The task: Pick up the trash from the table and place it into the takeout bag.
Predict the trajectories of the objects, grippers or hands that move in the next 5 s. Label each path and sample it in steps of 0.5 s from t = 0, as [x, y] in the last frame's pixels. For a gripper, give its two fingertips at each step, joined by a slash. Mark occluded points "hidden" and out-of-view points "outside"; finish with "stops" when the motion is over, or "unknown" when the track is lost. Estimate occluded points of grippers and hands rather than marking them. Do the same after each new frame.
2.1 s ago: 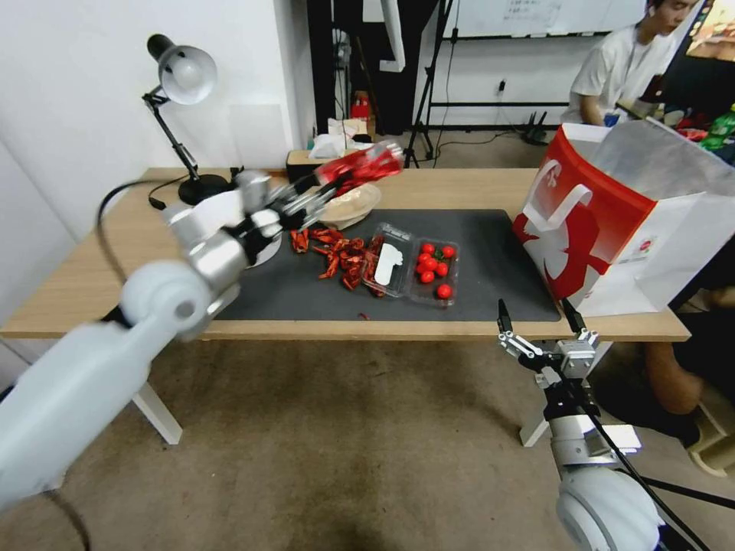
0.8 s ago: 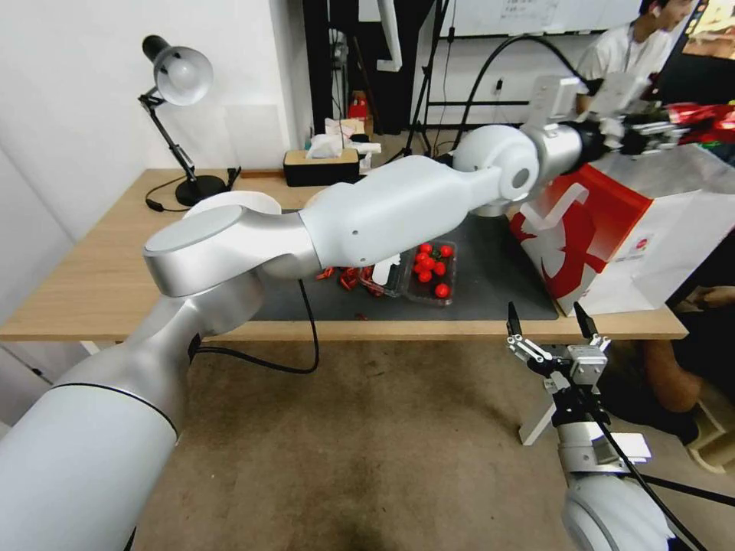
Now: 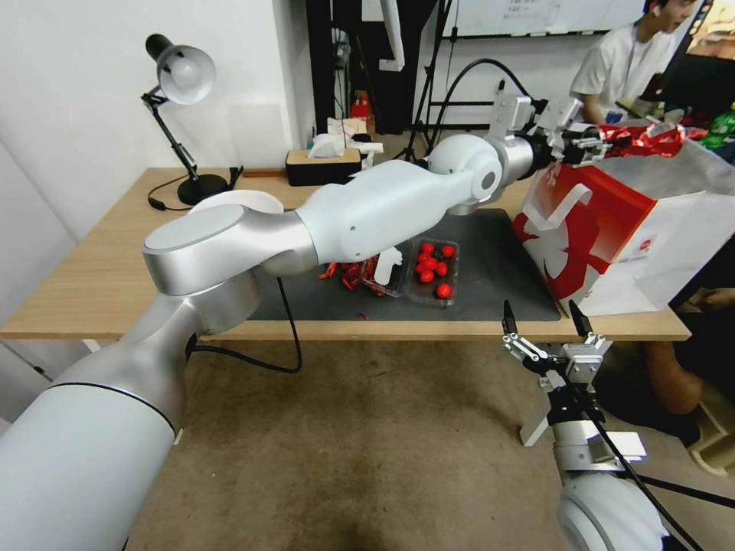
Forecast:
crushed red can: [643, 140] [650, 154] hidden hidden hidden hidden hidden hidden hidden hidden hidden
robot's left gripper: [590, 134]/[621, 140] [595, 139]/[634, 149] [597, 97]/[670, 98] [593, 101]/[673, 89] [481, 139]/[534, 135] [382, 182]/[424, 182] [309, 222]/[352, 225] [260, 254]/[310, 261] [220, 291]/[274, 296] [209, 320]/[264, 324] [229, 277]/[282, 285]
robot's right gripper: [571, 301]/[508, 301] [569, 300]/[506, 301] [574, 300]/[511, 300] [590, 309]/[524, 307] [587, 311]/[522, 310] [580, 314]/[516, 313] [574, 312]/[511, 312] [576, 310]/[513, 309] stops

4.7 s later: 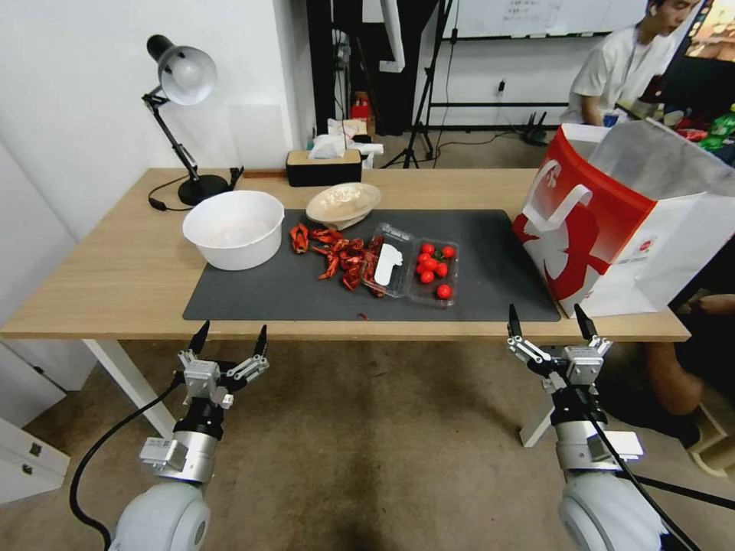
beige paper bowl: [343, 204] [343, 204] [343, 204] [343, 204] [343, 204] [343, 204] [343, 202] [344, 194] [424, 148] [565, 88] [694, 80]
robot's left gripper: [211, 321]/[265, 325] [250, 254]/[300, 269] [294, 220]/[335, 241] [339, 204]/[372, 231] [328, 197]/[356, 228] [327, 203]/[346, 227] [331, 212]/[339, 221] [339, 211]/[339, 211] [410, 170]/[410, 170] [572, 100]/[572, 101] [684, 100]/[684, 100]
robot's right gripper: [577, 305]/[514, 305] [567, 299]/[505, 301] [566, 299]/[505, 302] [579, 300]/[516, 301] [582, 297]/[519, 297] [584, 295]/[521, 294] [585, 293]/[521, 292] [584, 293]/[521, 292] [586, 291]/[522, 290] [596, 295]/[531, 293] [601, 294]/[535, 290]

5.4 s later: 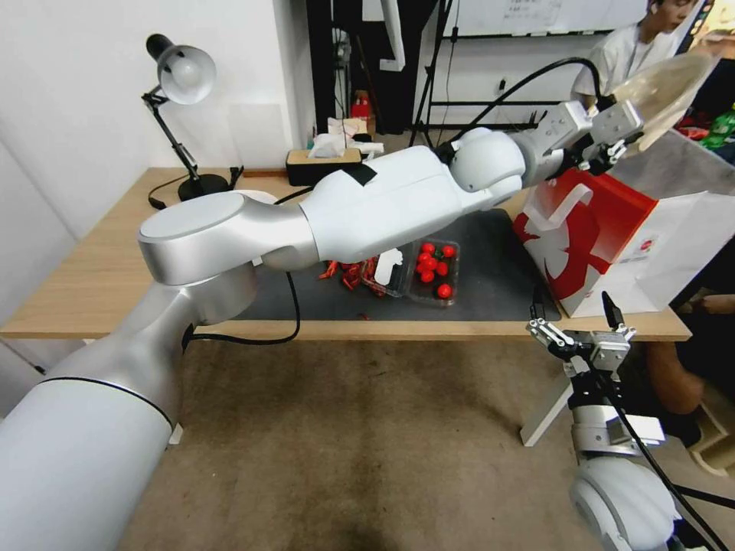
beige paper bowl: [657, 104] [679, 126] hidden hidden hidden hidden hidden hidden hidden hidden hidden
robot's left gripper: [645, 129]/[645, 129] [664, 151]/[668, 158] [664, 125]/[694, 161] [637, 96]/[717, 123] [468, 134]/[523, 144] [393, 162]/[442, 164] [346, 214]/[390, 213] [316, 245]/[360, 246] [248, 260]/[300, 265] [206, 294]/[262, 297] [184, 318]/[243, 319]
robot's right gripper: [605, 292]/[539, 288] [604, 293]/[537, 289] [604, 293]/[538, 289] [612, 295]/[544, 290] [607, 297]/[540, 293] [602, 300]/[536, 296] [595, 302]/[530, 299] [592, 307]/[527, 304] [588, 309]/[523, 307] [585, 314]/[521, 312] [587, 318]/[521, 317]

